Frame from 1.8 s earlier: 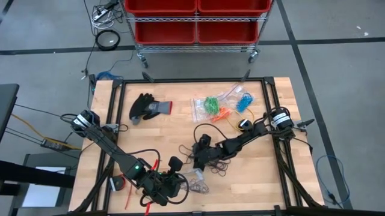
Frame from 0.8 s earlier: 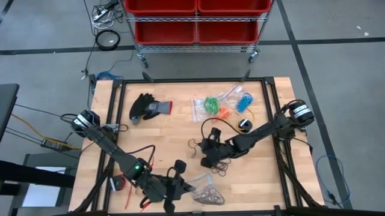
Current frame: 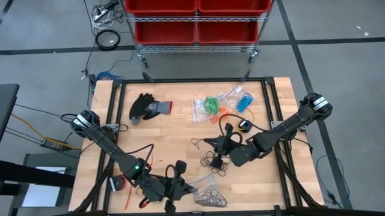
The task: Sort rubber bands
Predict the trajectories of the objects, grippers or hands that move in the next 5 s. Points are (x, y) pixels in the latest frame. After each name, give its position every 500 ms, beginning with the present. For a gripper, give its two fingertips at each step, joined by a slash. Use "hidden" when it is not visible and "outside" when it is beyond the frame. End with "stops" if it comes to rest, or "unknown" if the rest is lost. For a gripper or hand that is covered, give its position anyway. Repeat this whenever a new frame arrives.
clear plastic bag of dark rubber bands: (208, 191) (209, 192) (209, 193) (204, 189) (199, 184) (200, 175) (200, 176) (199, 176) (198, 176) stops
dark rubber band: (197, 143) (198, 145) (199, 146) (198, 147) (196, 154) (199, 167) (195, 172) stops
robot's left gripper: (197, 190)/(197, 190) (198, 191)/(198, 191) (199, 191)/(199, 191) (195, 189)/(195, 189) (190, 183)/(190, 183) (191, 176)/(191, 176) (192, 176)/(192, 176) (192, 176)/(192, 177) (190, 176)/(190, 176) stops
robot's right gripper: (205, 140)/(205, 140) (206, 142)/(206, 142) (205, 142)/(205, 142) (205, 142)/(205, 142) (202, 150)/(202, 150) (205, 162)/(205, 162) (201, 165)/(201, 165) (199, 164)/(199, 164) (200, 166)/(200, 166) stops

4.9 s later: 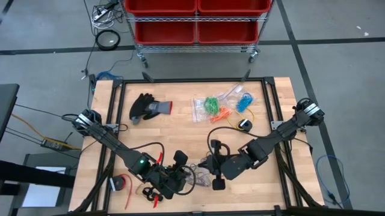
dark rubber band: (208, 163) hidden hidden hidden (208, 163) (208, 163) (208, 163) (208, 163) (207, 162) (205, 159) (202, 155)
robot's left gripper: (190, 175)/(190, 175) (191, 175)/(191, 175) (192, 175)/(192, 176) (191, 175)/(191, 175) (187, 172)/(187, 172) stops
robot's right gripper: (199, 166)/(199, 166) (198, 171)/(198, 171) (198, 174)/(198, 174) (198, 173)/(198, 173) (201, 182)/(200, 175) (211, 168)/(212, 161) (213, 162)/(214, 156) (211, 158)/(212, 154) (209, 160)/(210, 158) (209, 154)/(209, 154) (204, 152)/(204, 152)

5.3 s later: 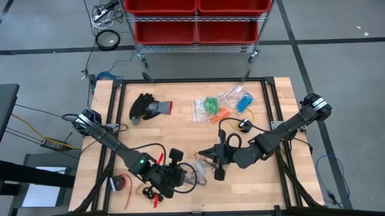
dark rubber band: (198, 157) (196, 159) (194, 163) (193, 168) (193, 173) (195, 175) stops
dark rubber band: hidden hidden hidden hidden hidden hidden (220, 167) (220, 167) (220, 165) (218, 157) (208, 148)
robot's right gripper: (200, 153)/(200, 153) (196, 157)/(196, 157) (189, 167)/(189, 167) (193, 172)/(193, 172) (195, 168)/(195, 165) (217, 162)/(218, 158) (231, 157)/(232, 155) (228, 158)/(230, 156) (229, 155)/(229, 155) (226, 149)/(226, 149) (211, 141)/(211, 141)

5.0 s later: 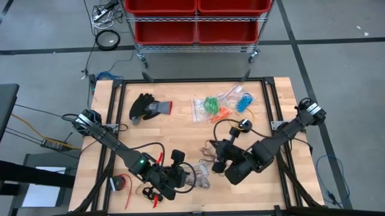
dark rubber band: (208, 148) (192, 152) (195, 157) (194, 161) (195, 164) (197, 167) (198, 169) (198, 171) stops
dark rubber band: (219, 171) (219, 171) hidden (219, 171) hidden hidden hidden hidden (219, 171) (218, 169) (214, 163)
robot's right gripper: (211, 141)/(211, 141) (197, 143)/(197, 143) (196, 150)/(196, 150) (198, 155)/(198, 155) (200, 161)/(200, 161) (200, 162)/(200, 162) (201, 164)/(201, 164) (202, 167)/(203, 161) (216, 173)/(217, 167) (219, 175)/(221, 171) (222, 168)/(222, 168)

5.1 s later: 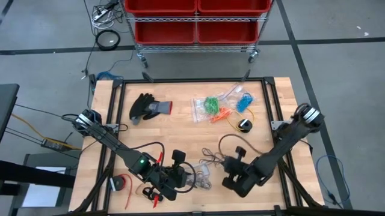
dark rubber band: (214, 161) (198, 160) (197, 167) (198, 169) (198, 171) (201, 171) (204, 170) stops
robot's right gripper: (222, 164)/(222, 164) (203, 161)/(203, 161) (198, 163)/(198, 163) (200, 168)/(200, 168) (195, 175)/(195, 175) (202, 178)/(202, 176) (212, 180)/(212, 174) (220, 175)/(221, 170) (223, 165)/(225, 161) (224, 161)/(225, 158) (222, 161)/(223, 158)

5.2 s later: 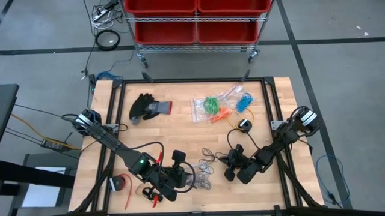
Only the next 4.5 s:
clear plastic bag of dark rubber bands: (197, 177) (197, 177) (197, 177) (204, 182) (203, 180) (202, 179) (201, 178) stops
dark rubber band: (198, 181) (198, 181) (198, 181) (204, 187) (203, 185) (203, 183) (201, 182) (200, 181) stops
dark rubber band: (197, 178) (197, 178) (197, 178) (202, 185) (202, 183) (201, 182) (200, 181) stops
dark rubber band: (199, 176) (199, 176) (199, 176) (205, 182) (204, 180) (203, 179) (202, 178) stops
dark rubber band: (221, 157) (215, 158) (208, 158) (204, 162) (203, 163) (201, 165) (197, 168) (193, 171) (190, 170) (188, 165)
robot's left gripper: (191, 175)/(191, 175) (191, 175)/(191, 175) (192, 175)/(192, 175) (198, 179)/(198, 179) (204, 181)/(204, 181) (196, 177)/(196, 177) stops
robot's right gripper: (222, 160)/(222, 159) (216, 161)/(216, 161) (209, 162)/(209, 162) (206, 163)/(206, 163) (206, 163)/(206, 163) (206, 166)/(206, 166) (196, 179)/(196, 179) (189, 178)/(189, 178) (191, 167)/(191, 167) (190, 162)/(190, 162)

